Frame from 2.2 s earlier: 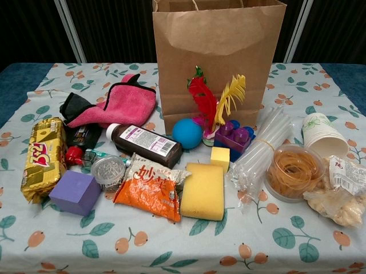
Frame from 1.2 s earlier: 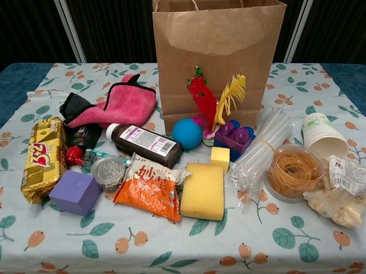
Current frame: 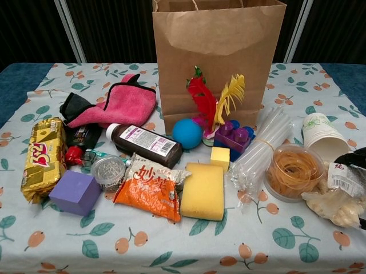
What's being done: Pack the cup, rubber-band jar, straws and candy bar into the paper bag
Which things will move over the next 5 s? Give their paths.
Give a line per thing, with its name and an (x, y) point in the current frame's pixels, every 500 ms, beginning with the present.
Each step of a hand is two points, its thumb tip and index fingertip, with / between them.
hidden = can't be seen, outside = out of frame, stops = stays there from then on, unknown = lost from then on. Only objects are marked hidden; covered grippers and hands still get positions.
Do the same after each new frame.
clear bag of snacks: (337, 194) (347, 170) (355, 67) hidden hidden hidden hidden hidden hidden hidden hidden
right robot hand: (360, 224)/(335, 162) outside outside outside outside outside (257, 2)/(243, 0) outside (341, 124)/(330, 70) (335, 134)/(323, 87) (333, 139)/(315, 92)

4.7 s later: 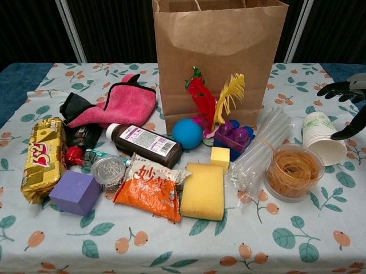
white paper cup stack: (323, 139) (325, 140) (325, 140) (327, 146) (338, 75) hidden (252, 1) (246, 5) (246, 5) (239, 5) hidden
right robot hand: (331, 138)/(317, 95) (334, 140)/(314, 90) (320, 156)/(303, 111) (317, 153)/(304, 106) (329, 84)/(322, 33) outside outside outside outside outside outside

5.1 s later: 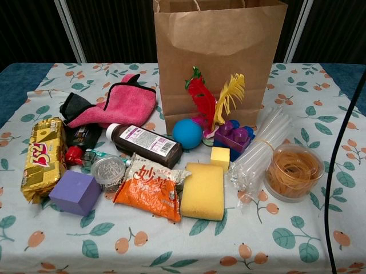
clear jar of rubber bands: (294, 172) (294, 172) (294, 172) (294, 172) (296, 172) (304, 62) hidden hidden (201, 6) hidden hidden
right robot hand: outside outside (326, 183)/(287, 128) (310, 196)/(272, 143) (303, 191)/(276, 150) (309, 86)/(289, 37) outside outside (209, 6)/(189, 0) outside outside

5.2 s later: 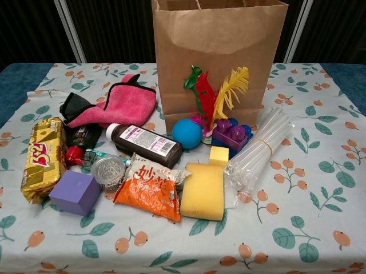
bundle of clear straws: (257, 154) (257, 154) (257, 154) (257, 154) (258, 150) (293, 102) hidden hidden hidden hidden (223, 3)
right robot hand: outside (329, 136)/(295, 99) (289, 145)/(256, 114) (285, 151)/(254, 124) (284, 147)/(262, 124) (317, 101)/(305, 69) outside outside outside outside outside

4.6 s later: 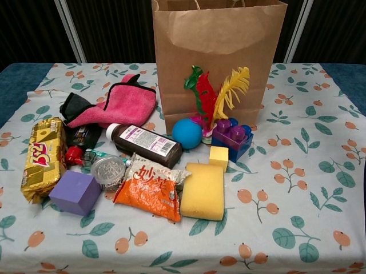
bundle of clear straws: hidden (223, 3) (238, 5) (241, 11) stops
gold-wrapped candy bar: (44, 159) (44, 159) (44, 159) (44, 159) (44, 159) (44, 159) (44, 159) (44, 159) (44, 159) (43, 160) (35, 162)
left robot hand: outside outside outside outside outside outside (0, 155)/(48, 133) (0, 166)/(63, 151) (6, 169)/(66, 154) (12, 170)/(65, 157) (10, 168)/(53, 156)

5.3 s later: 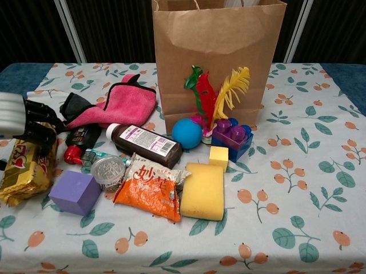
gold-wrapped candy bar: (30, 164) (31, 153) (26, 111) (20, 11) hidden hidden hidden hidden hidden (207, 4) hidden
left robot hand: (8, 166)/(44, 155) (10, 156)/(40, 145) (5, 119)/(30, 103) outside outside outside outside outside outside outside outside

